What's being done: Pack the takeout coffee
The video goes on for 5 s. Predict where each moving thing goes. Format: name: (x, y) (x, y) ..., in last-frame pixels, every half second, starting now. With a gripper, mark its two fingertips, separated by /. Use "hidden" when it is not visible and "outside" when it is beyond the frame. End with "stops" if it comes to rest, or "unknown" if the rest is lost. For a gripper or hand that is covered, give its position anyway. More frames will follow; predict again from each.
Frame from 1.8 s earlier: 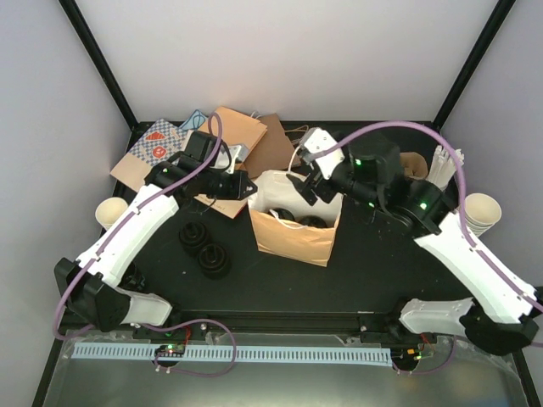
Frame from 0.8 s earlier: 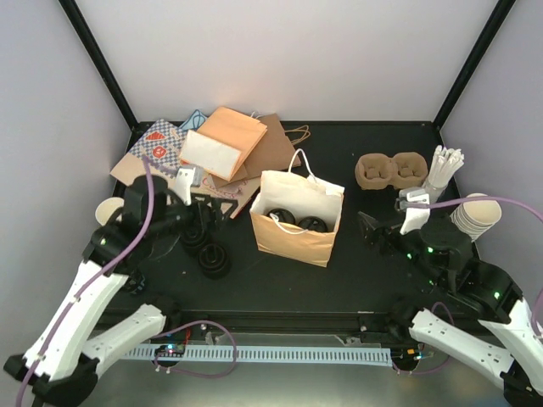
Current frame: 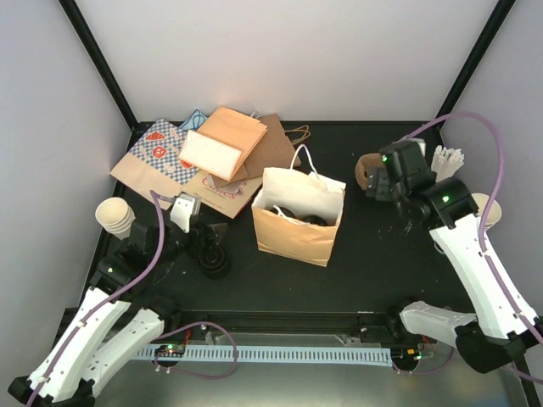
white wrapped straw: (440, 172) (440, 172) (440, 172) (440, 172) (440, 172) (440, 169) (440, 166) (436, 145) (401, 135) (368, 145) (341, 161)
robot's right gripper: (377, 176)/(417, 180) (426, 163)/(449, 173) (432, 157)/(448, 165) (435, 157)/(448, 163) (437, 155)/(448, 161) (442, 157)/(443, 157) (454, 142)/(455, 142) (467, 119)/(468, 120) (433, 122)/(434, 122) (406, 131)/(407, 131) (388, 155)/(388, 155)

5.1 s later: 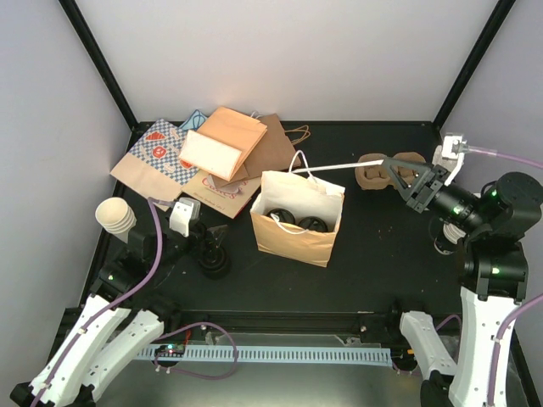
white wrapped straw: (338, 166) (326, 192) (317, 215) (318, 220) stops
robot's right gripper: (385, 161)/(385, 160) (373, 182)/(373, 182) (334, 193)/(345, 189) (347, 173)/(373, 168) (394, 147)/(431, 152) (429, 148)/(450, 158) (437, 155)/(449, 161) (449, 154)/(458, 158) (448, 157)/(456, 160) (448, 159)/(455, 162) (455, 153)/(456, 153)

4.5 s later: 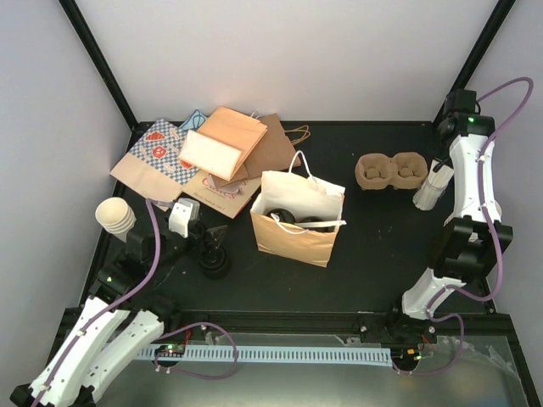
robot's right gripper: (448, 159)/(455, 162) (456, 151)/(457, 151) (458, 139)/(469, 144) (445, 150)/(457, 156) (444, 155)/(455, 160) (447, 158)/(455, 162) (448, 161)/(450, 162) (455, 148)/(459, 151) (453, 148)/(459, 151) (444, 154)/(451, 157) (445, 157)/(447, 158)

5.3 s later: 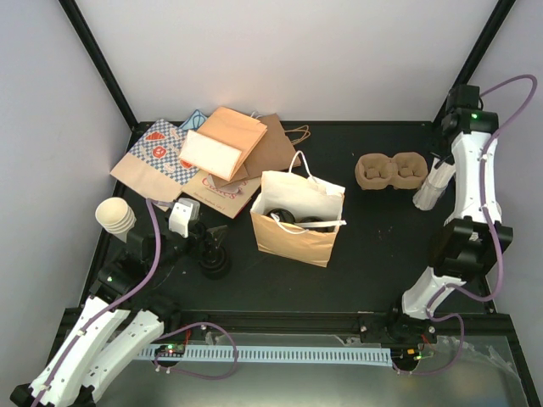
white wrapped straw: (436, 174) (438, 162) (414, 146) (397, 143) (396, 164) (378, 200) (373, 238) stops
white wrapped straw: (434, 173) (436, 162) (411, 142) (392, 138) (391, 160) (373, 195) (364, 221) stops
robot's right gripper: (448, 157)/(449, 157) (461, 143)/(462, 143) (451, 128)/(451, 128) (422, 133)/(422, 133) (419, 147)/(419, 147) (405, 166)/(406, 166) (392, 182)/(415, 191) (371, 229)/(389, 240) (377, 233)/(393, 245) (378, 235)/(391, 246) (379, 230)/(392, 241)

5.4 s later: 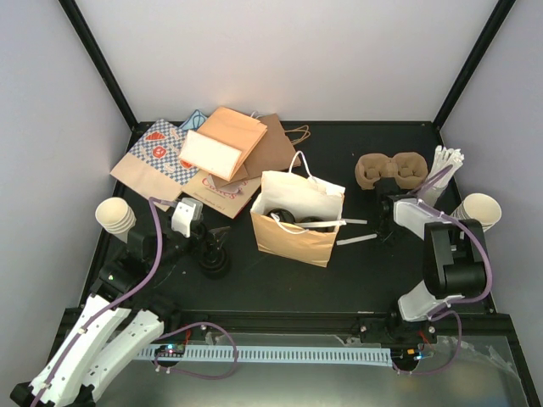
white wrapped straw: (373, 236) (381, 230) (390, 204) (377, 164) (352, 159) (337, 156) hidden hidden hidden hidden hidden
robot's right gripper: (380, 230)/(389, 238) (390, 226)/(390, 226) (400, 185)/(400, 186) (380, 148)/(381, 148) (358, 140)/(360, 138) (326, 147)/(326, 146) (309, 172)/(329, 150) (331, 187)/(360, 166) (336, 213)/(361, 199) (340, 230)/(361, 220) (336, 232)/(358, 227)

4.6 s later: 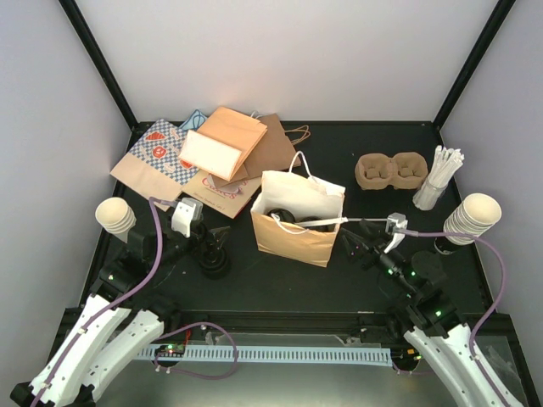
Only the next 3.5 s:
robot's left gripper: (203, 216)/(230, 229) (208, 217)/(234, 229) (192, 207)/(224, 211) (172, 194)/(206, 193) (159, 202)/(192, 201) (160, 199)/(193, 198) (163, 193)/(195, 194) (171, 191)/(202, 194)
robot's right gripper: (340, 231)/(361, 222) (339, 230)/(363, 225) (356, 212)/(387, 208) (367, 205)/(397, 204) (375, 199)/(403, 199) (374, 193)/(402, 193) (371, 182)/(403, 181) (370, 183)/(403, 182)

